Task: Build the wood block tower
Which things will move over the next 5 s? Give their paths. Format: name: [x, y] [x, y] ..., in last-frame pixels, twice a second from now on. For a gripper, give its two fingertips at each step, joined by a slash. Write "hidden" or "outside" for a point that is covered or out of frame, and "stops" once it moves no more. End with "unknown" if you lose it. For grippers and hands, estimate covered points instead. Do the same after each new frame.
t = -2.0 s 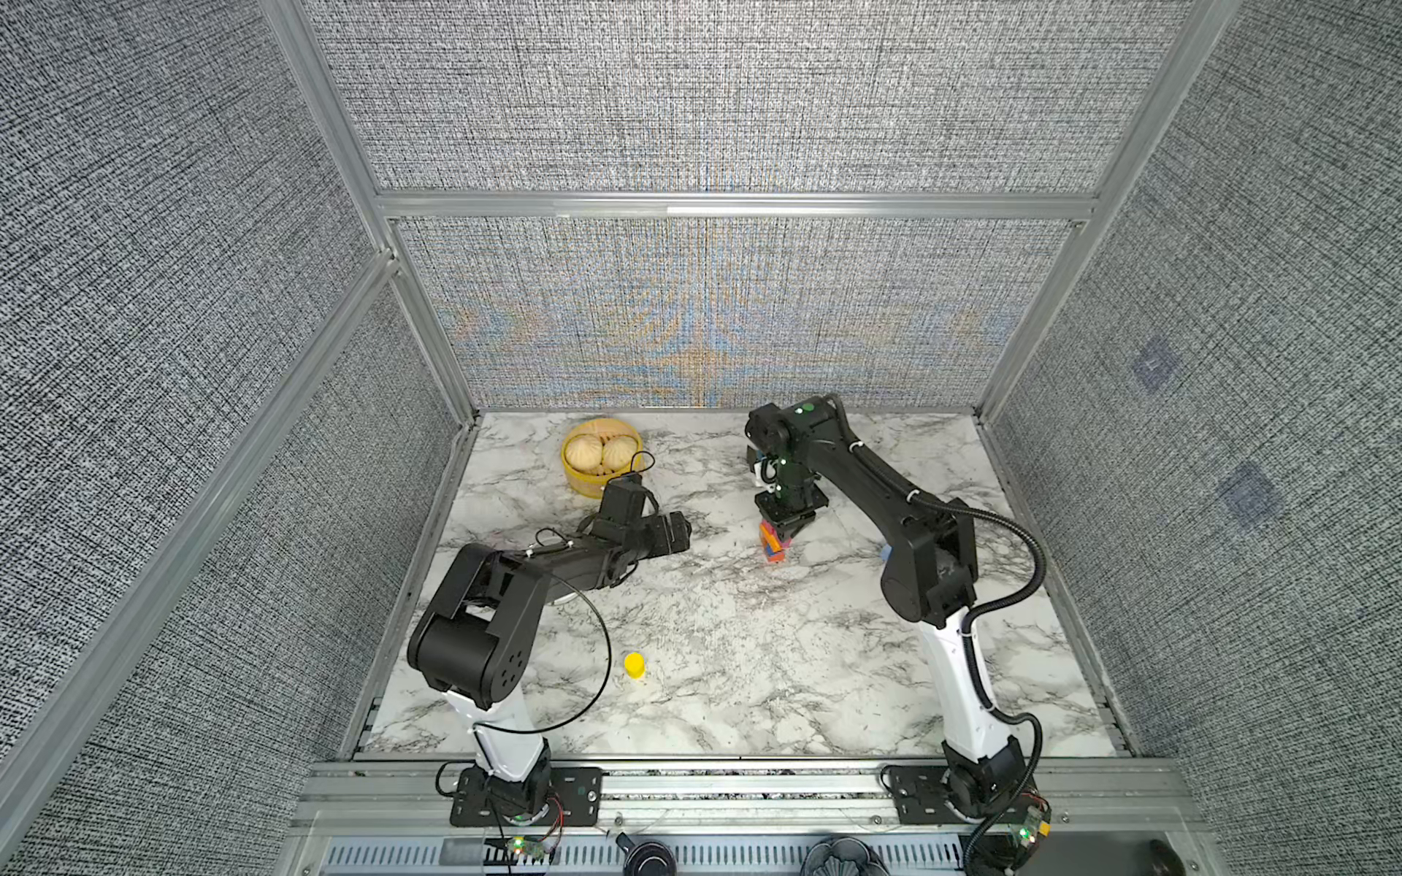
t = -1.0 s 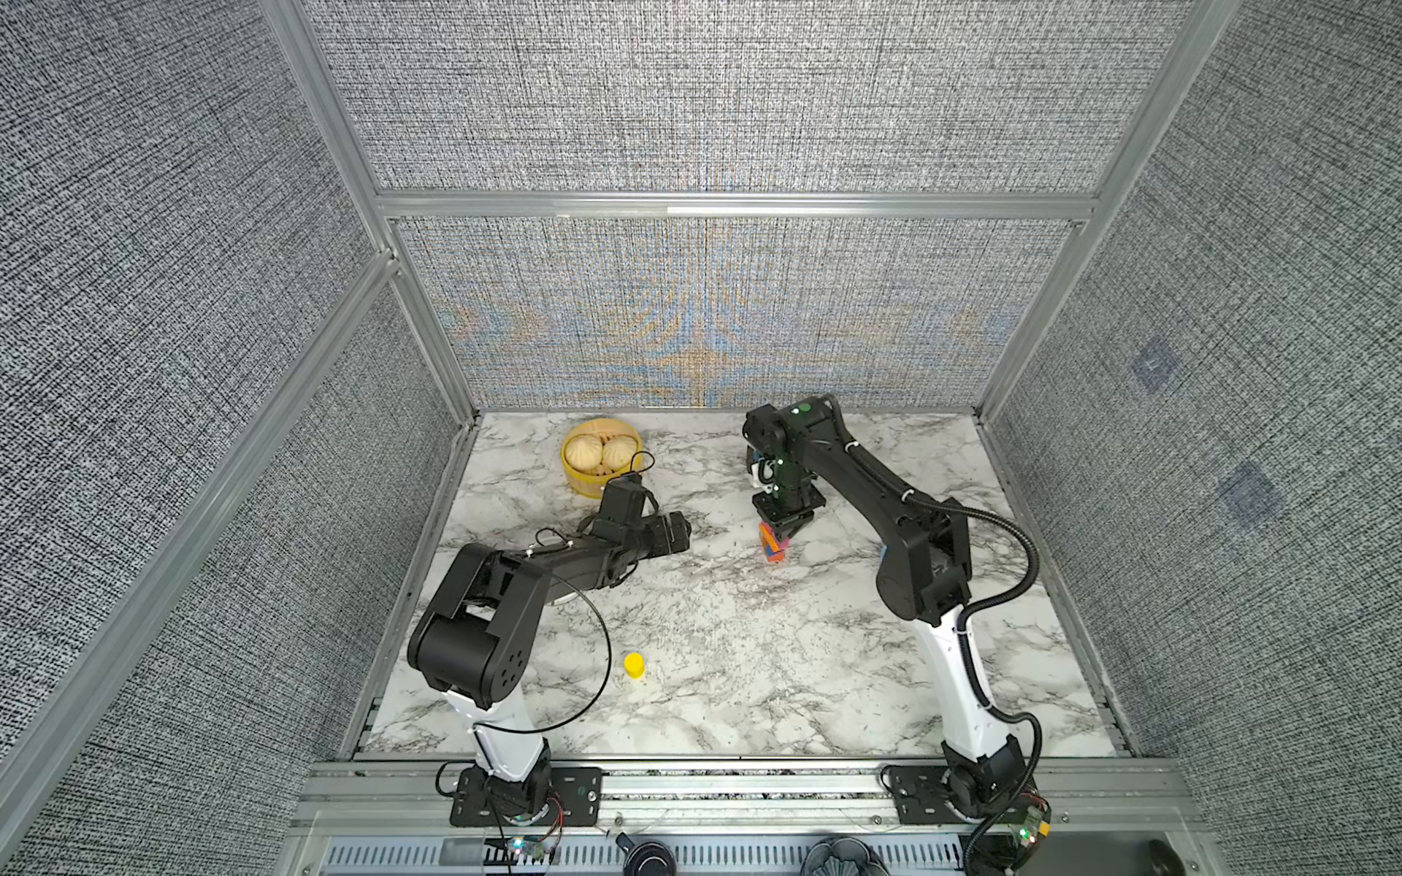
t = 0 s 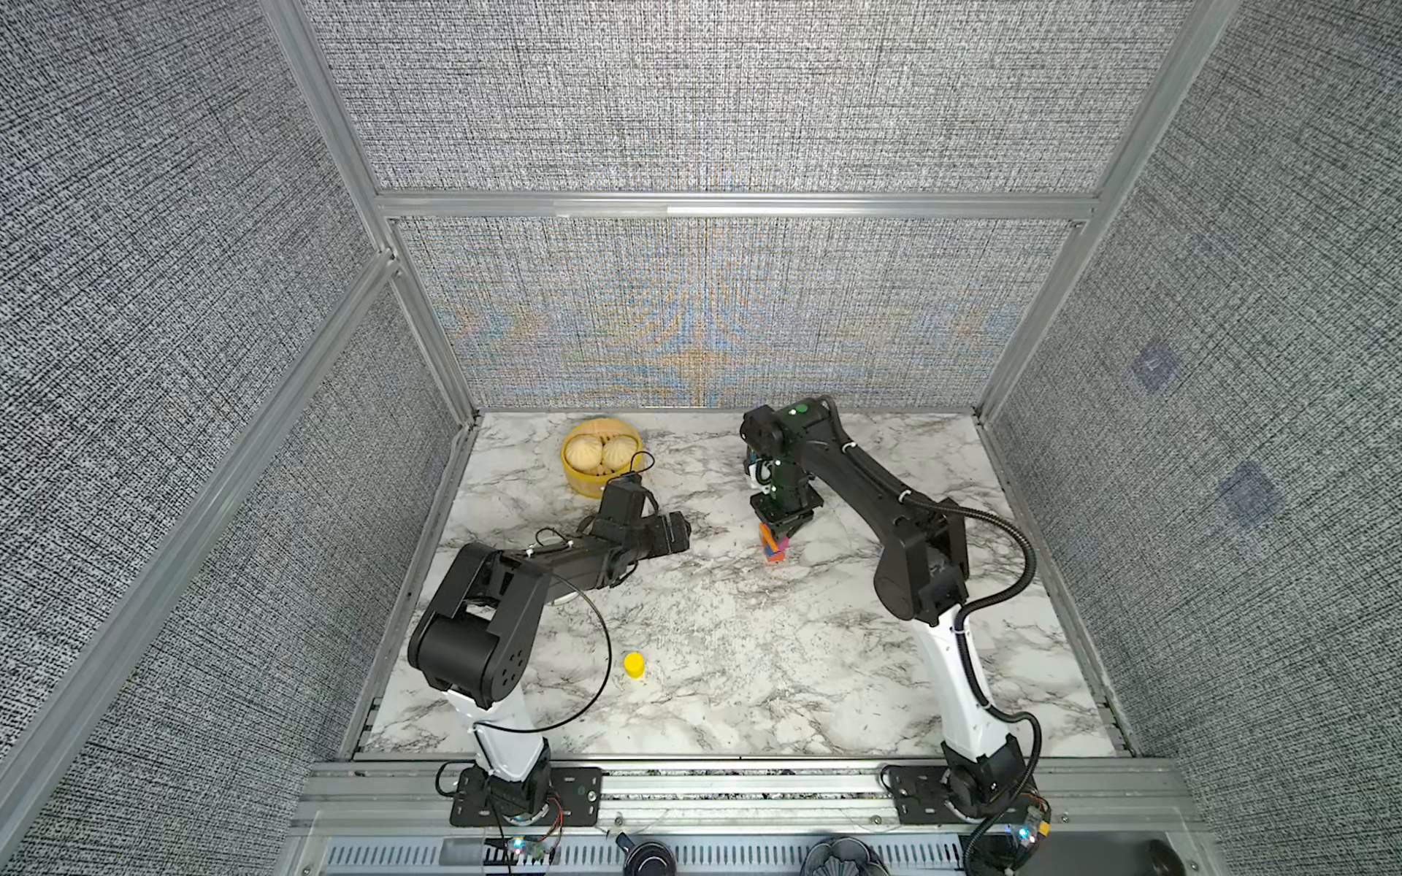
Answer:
robot's left gripper: [644, 538]/[688, 528] [644, 539]/[688, 529] [644, 539]/[688, 529] [638, 526]/[684, 517] [635, 520]/[687, 517] [658, 551]/[712, 556] [660, 557]/[715, 559] [663, 549]/[717, 550] stops
robot's right gripper: [777, 540]/[788, 535] [776, 537]/[785, 533] [776, 538]/[788, 532] [779, 533]/[796, 525] [845, 546]/[867, 542] [893, 584]/[922, 591] [905, 592]/[934, 604] [901, 582]/[929, 595] [890, 578]/[913, 588] [882, 580]/[904, 585] [880, 584]/[893, 585]

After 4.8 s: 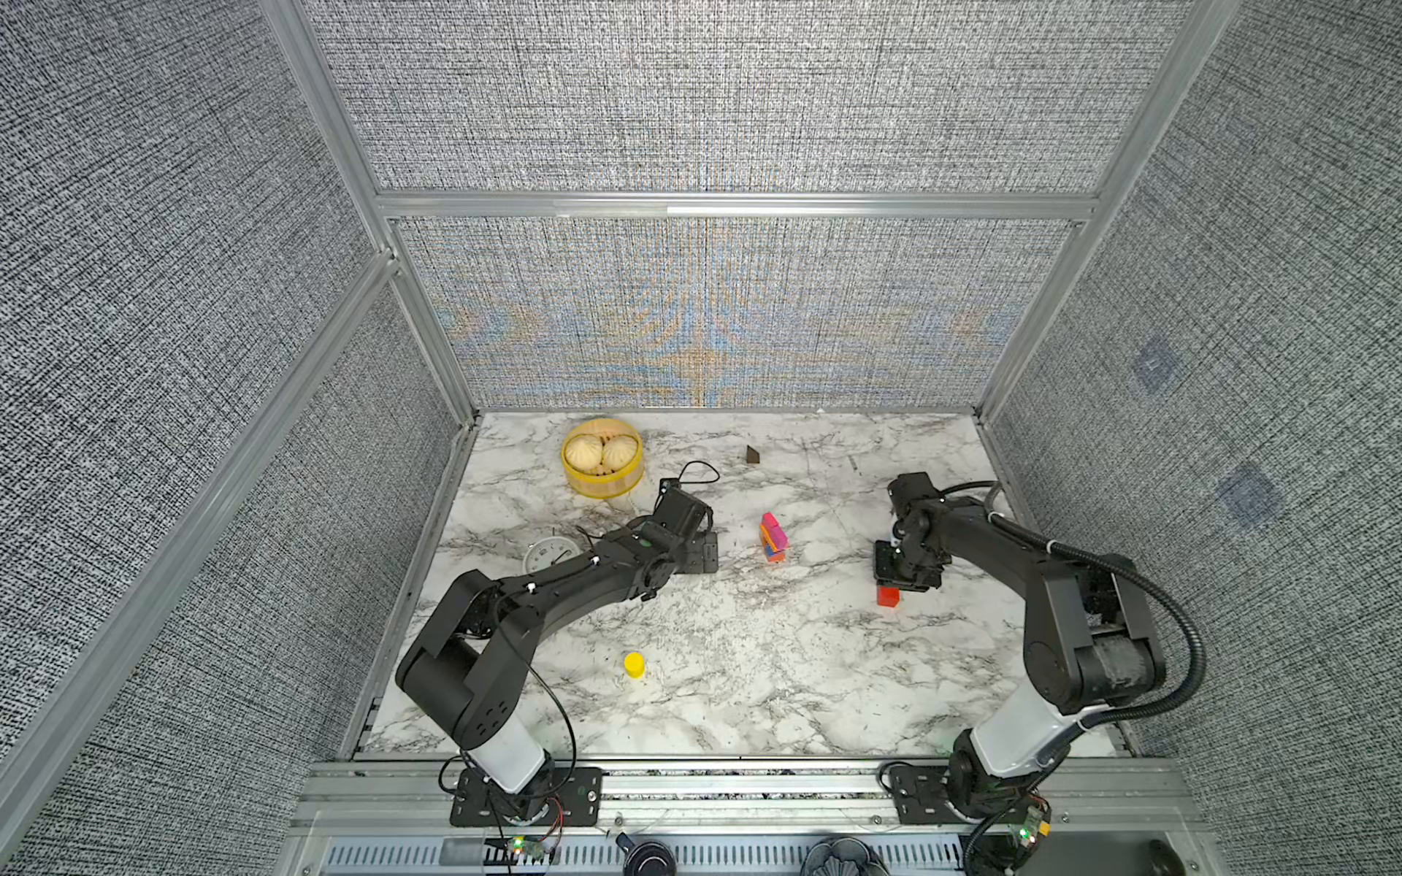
red block: [887, 589] [879, 577] [857, 560] [825, 540] [801, 529] [784, 526] stops
robot's left gripper: [655, 548]/[708, 547] [653, 543]/[707, 542] [650, 537]/[703, 535] [642, 524]/[695, 520] stops
robot's right gripper: [879, 584]/[897, 586] [874, 574]/[889, 575] [852, 553]/[867, 552] [816, 532]/[830, 528] [793, 523]/[806, 518] [778, 523]/[791, 517] stops

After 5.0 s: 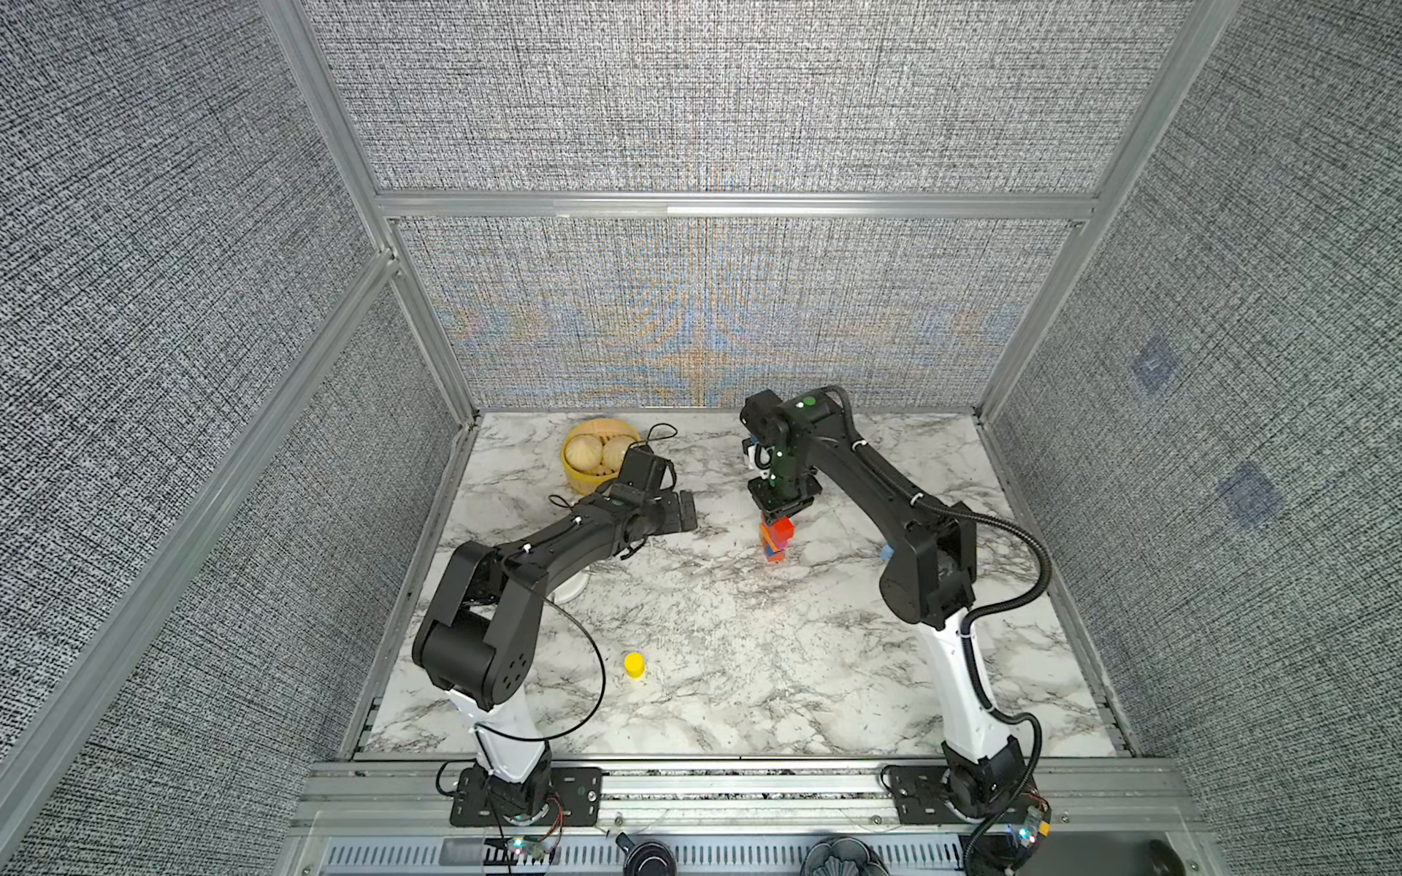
light blue block: [894, 543] [894, 543] [894, 543] [894, 543] [894, 543] [894, 543] [893, 544] [871, 548] [846, 552] stops
robot's right gripper: [770, 522]/[785, 516] [768, 524]/[789, 515] [768, 510]/[794, 499] [847, 500]/[876, 499] [896, 536]/[926, 545] [885, 536]/[911, 546] [883, 539]/[899, 545] [875, 546]/[882, 549] [831, 547]/[839, 550] [841, 549]/[861, 556] [854, 528]/[881, 532]

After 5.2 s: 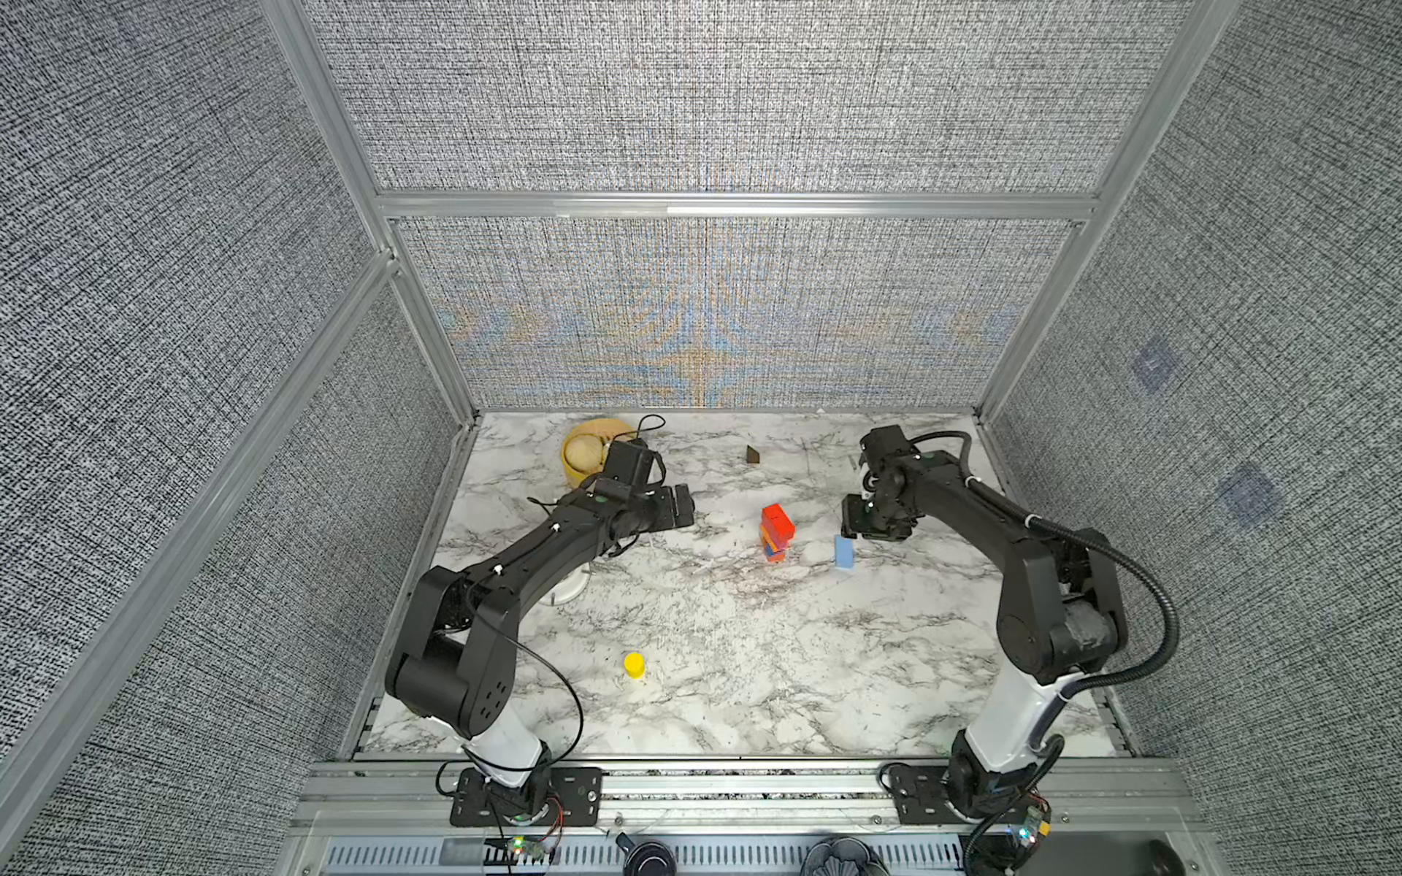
light blue block: [843, 552] [843, 552] [843, 552] [843, 552] [849, 531] [827, 512] [802, 512] [789, 516] stops
robot's right gripper: [843, 533]/[872, 535] [834, 545]/[860, 546] [831, 551]/[852, 551] [835, 553]/[850, 552] [843, 531]/[857, 531] [820, 507]/[834, 504] [792, 511]/[806, 506] [780, 517]/[792, 512] stops

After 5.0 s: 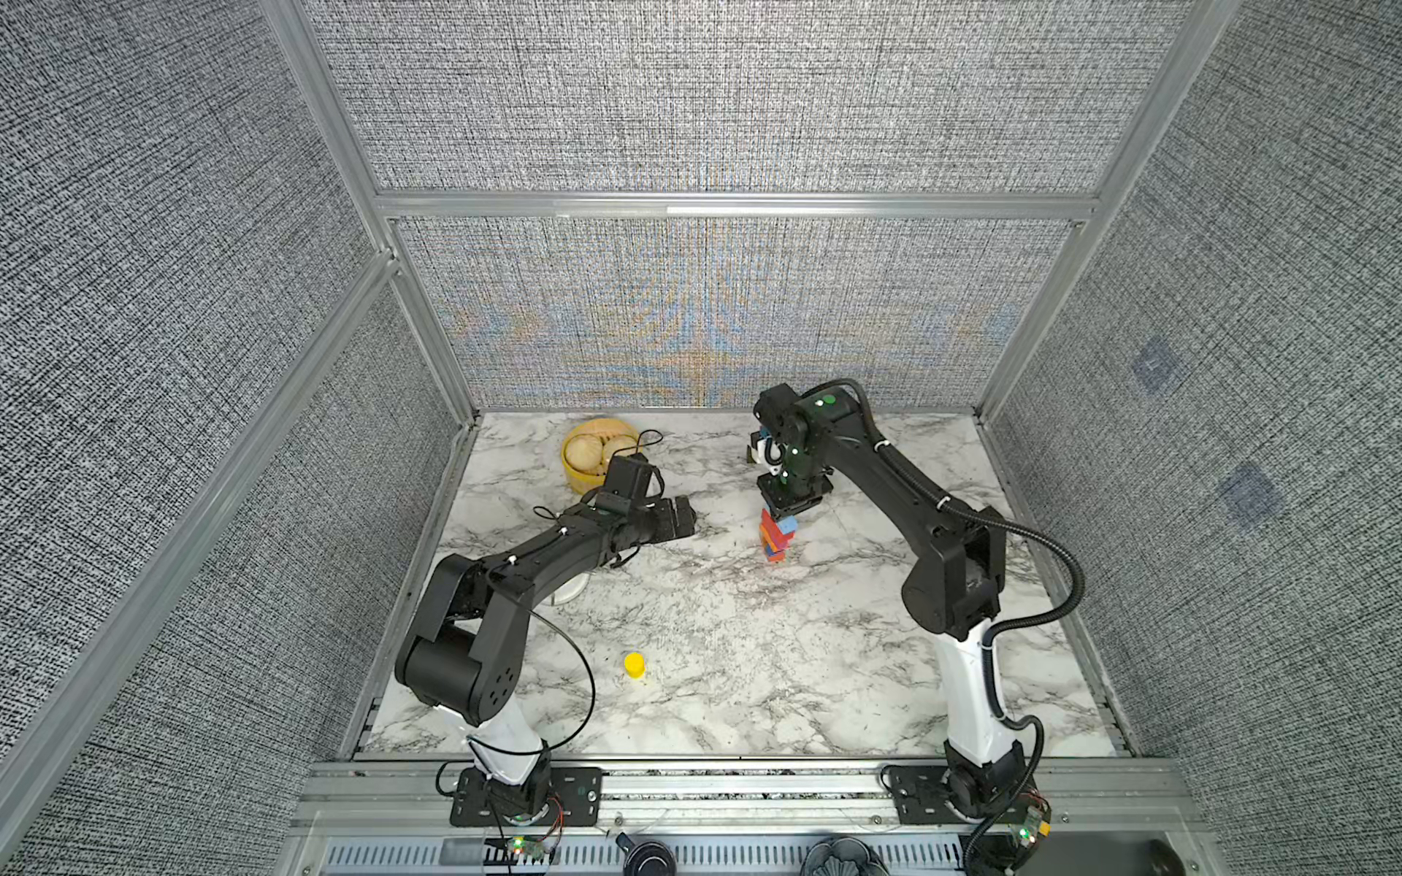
robot's left gripper: [647, 527]/[694, 517] [645, 526]/[692, 516] [644, 527]/[690, 516] [640, 524]/[688, 514] [618, 560]/[661, 552] [600, 632]/[645, 626] [602, 658]/[643, 653] [611, 659]/[647, 656] [622, 657]/[649, 657] stops
robot's right gripper: [777, 518]/[790, 513] [775, 518]/[791, 512] [774, 517]/[792, 510] [777, 506]/[798, 498] [784, 512]/[805, 505] [809, 525]/[837, 521] [821, 523]/[865, 526] stops

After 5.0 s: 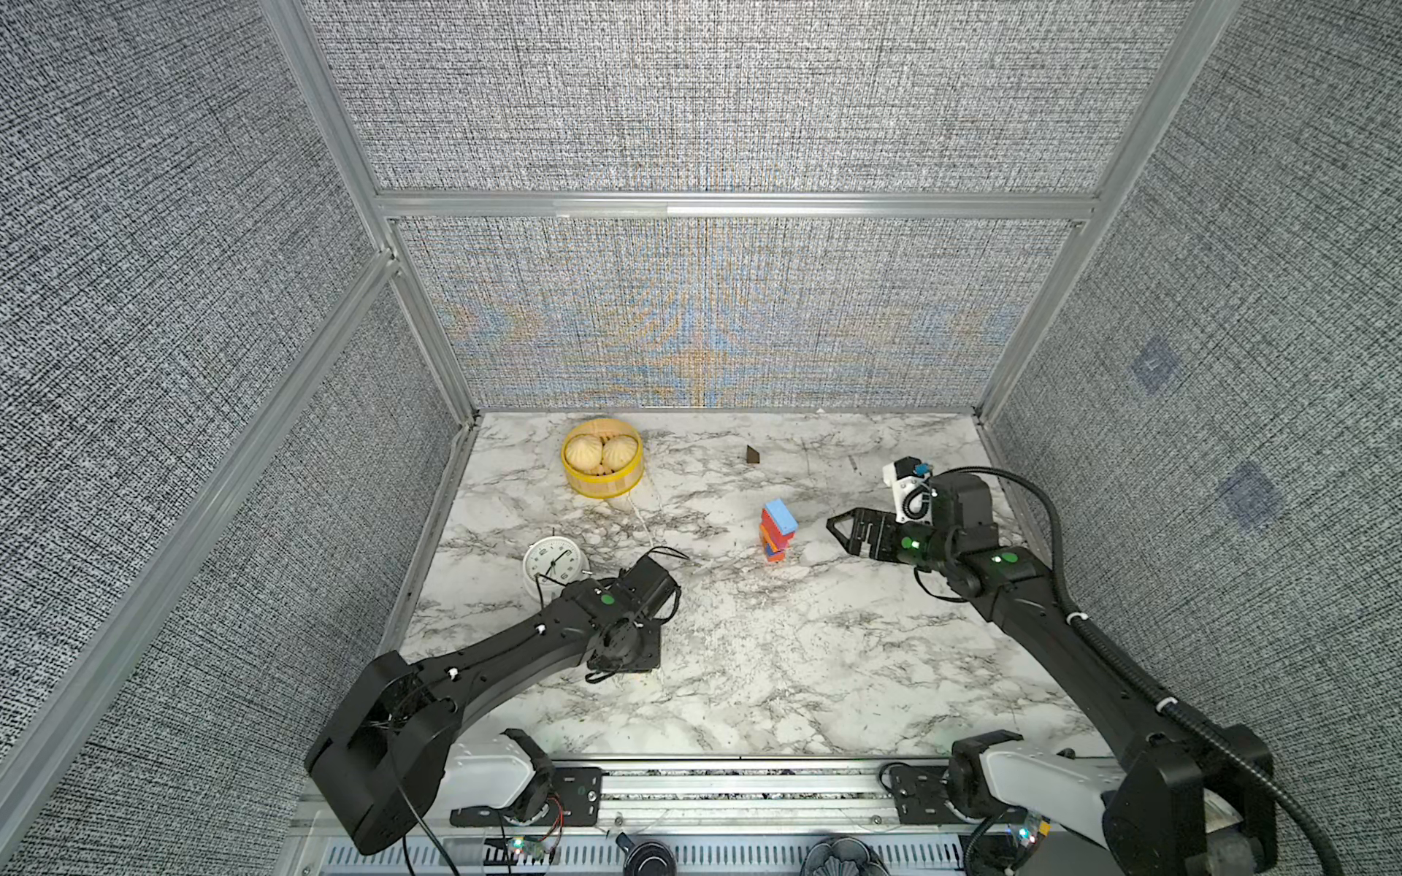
robot's left gripper: [627, 659]/[645, 659] [641, 624]/[658, 625] [669, 561]/[685, 566] [708, 515]/[724, 521] [737, 498]/[751, 506] [760, 496]/[774, 505] [770, 493]/[784, 501] stops

